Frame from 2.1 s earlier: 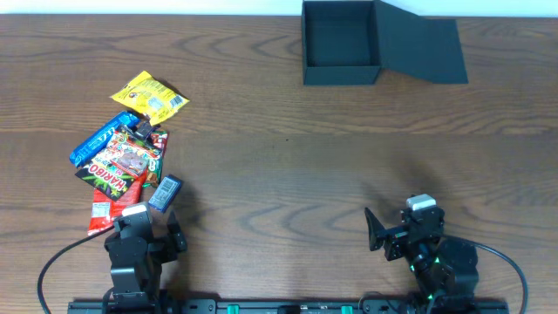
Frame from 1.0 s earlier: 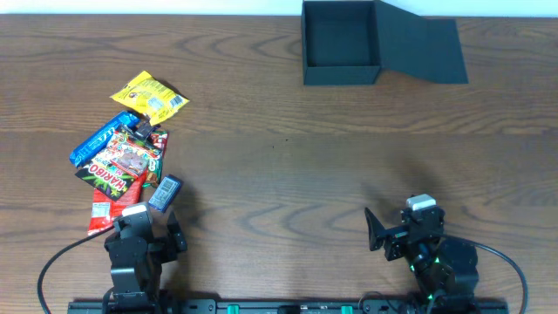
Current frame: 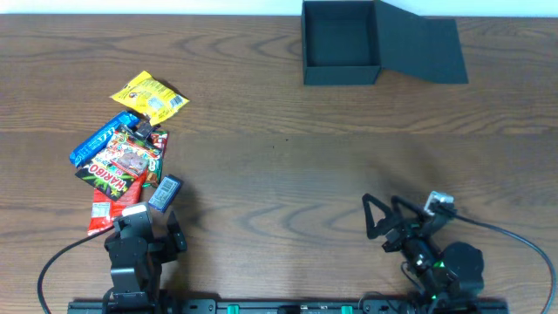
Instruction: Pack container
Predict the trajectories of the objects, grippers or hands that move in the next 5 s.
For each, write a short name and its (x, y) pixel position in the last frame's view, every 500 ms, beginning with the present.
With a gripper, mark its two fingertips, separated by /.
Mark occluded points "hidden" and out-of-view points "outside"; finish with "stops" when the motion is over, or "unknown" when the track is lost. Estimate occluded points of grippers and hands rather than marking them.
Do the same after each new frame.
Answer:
dark box with hinged lid: (380, 44) (380, 44) (380, 44) (380, 44) (380, 44) (380, 46) (357, 66) (329, 90) (314, 102) (307, 106) (306, 106)
robot's right gripper: (367, 195)/(391, 199) (368, 164)/(384, 179) (348, 73)/(374, 105) (335, 44)/(351, 76) (349, 59)/(357, 79) (357, 66)/(359, 74) (360, 84)/(360, 84) (363, 118)/(363, 118) (349, 127)/(349, 127) (347, 120)/(350, 120) (332, 105)/(376, 106)

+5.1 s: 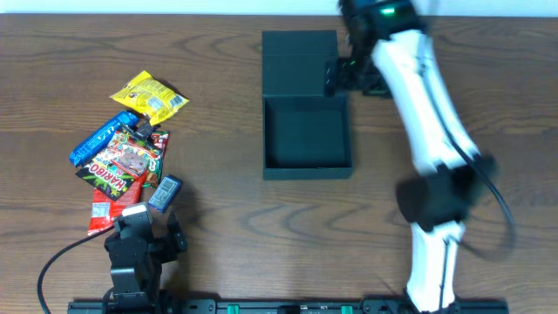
robot's left gripper: (130, 226)/(172, 215) (130, 226)/(172, 215) (129, 223)/(171, 212) (164, 191)/(188, 180) (144, 194)/(176, 170) (127, 193)/(157, 164) (116, 177)/(141, 146) (124, 163)/(150, 136) (134, 159)/(140, 153) (133, 164)/(135, 162) (179, 81)/(181, 81)
robot's right gripper: (336, 88)/(384, 90) (351, 119)/(414, 104) (350, 141)/(411, 118) (345, 142)/(404, 118) (354, 133)/(416, 105) (379, 172)/(440, 137) (363, 172)/(417, 136) stops

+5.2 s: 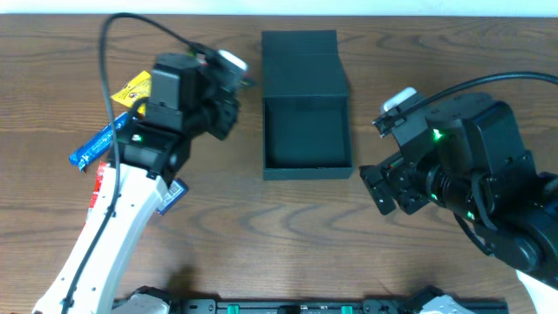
Haribo candy bag: hidden (289, 112) (292, 123) (295, 134) (295, 137) stops
robot's left gripper: (236, 94)/(237, 95) (288, 127)/(288, 128) (302, 143)/(302, 144) (291, 146)/(291, 147) (293, 121)/(295, 160) (294, 98)/(310, 136) (196, 74)/(239, 84) (153, 90)/(189, 70) (154, 102)/(184, 76) (145, 109)/(164, 79) (150, 100)/(157, 87)
robot's right gripper: (363, 171)/(417, 135) (390, 191)/(449, 153) (396, 202)/(456, 163) (396, 202)/(456, 163) (397, 202)/(456, 164) (397, 202)/(456, 164) (397, 202)/(456, 164) (397, 202)/(457, 164) (388, 191)/(448, 155) (373, 179)/(430, 145) (366, 169)/(423, 136)

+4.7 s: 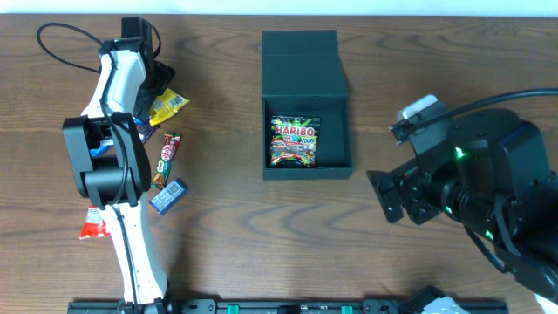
yellow snack bag: (150, 97) (153, 91) (215, 95) (280, 100) (299, 115) (316, 131) (324, 140) stops
robot's left gripper: (145, 114)/(162, 85) (152, 96)/(155, 89) (151, 75)/(156, 70) (269, 94)/(275, 93) (315, 127)/(320, 127) (315, 135)/(319, 135) (318, 139)/(333, 138) (306, 127)/(346, 125) (316, 134)/(317, 134) (319, 135)/(319, 135) (328, 118)/(329, 118)
robot's right gripper: (370, 175)/(427, 141) (366, 168)/(423, 136) (369, 160)/(428, 130) (456, 200)/(534, 174) (453, 204)/(529, 180) (451, 206)/(526, 181) (451, 206)/(526, 181) (451, 206)/(526, 181) (451, 211)/(525, 186) stops

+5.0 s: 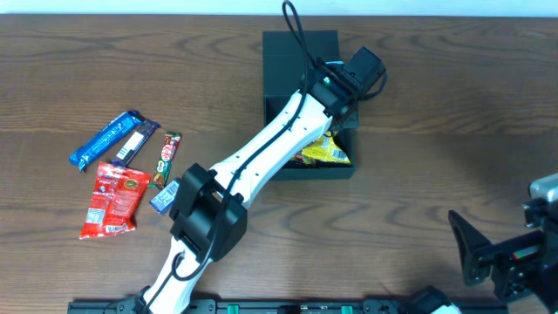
robot's left gripper: (328, 119)/(329, 119) (323, 131)/(324, 131) (328, 133)/(329, 133) (325, 138)/(326, 138) (324, 149)/(324, 149) (328, 153)/(329, 153) (267, 96)/(268, 95) (167, 121)/(168, 121) (124, 170)/(126, 170) (107, 187)/(143, 179) (85, 204)/(128, 188)
robot's right gripper: (451, 212)/(525, 187) (451, 213)/(525, 187) (451, 213)/(525, 187) (451, 215)/(525, 190) (451, 216)/(525, 191) (451, 215)/(525, 191) (450, 216)/(524, 192) (450, 218)/(524, 191) (447, 220)/(520, 190) (444, 223)/(516, 191) (444, 228)/(515, 195)

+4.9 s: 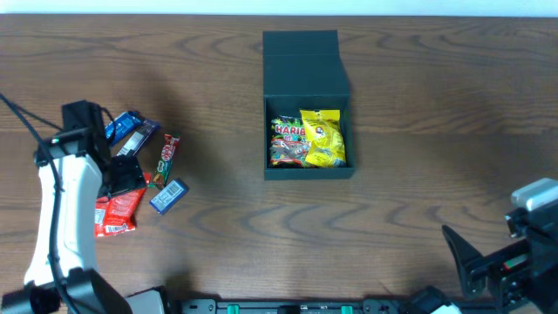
red snack bag: (114, 200) (114, 200) (114, 200) (115, 196) (120, 186) (179, 155) (274, 135) (294, 138) (293, 142) stops
robot's left gripper: (87, 201)/(131, 185) (88, 208)/(129, 191) (99, 208)/(131, 196) (108, 206)/(122, 199) (108, 199)/(114, 195) (188, 134)/(194, 133) (280, 113)/(285, 111) (293, 131)/(298, 128) (292, 135)/(296, 132) (294, 140)/(298, 137) (285, 142)/(294, 136)

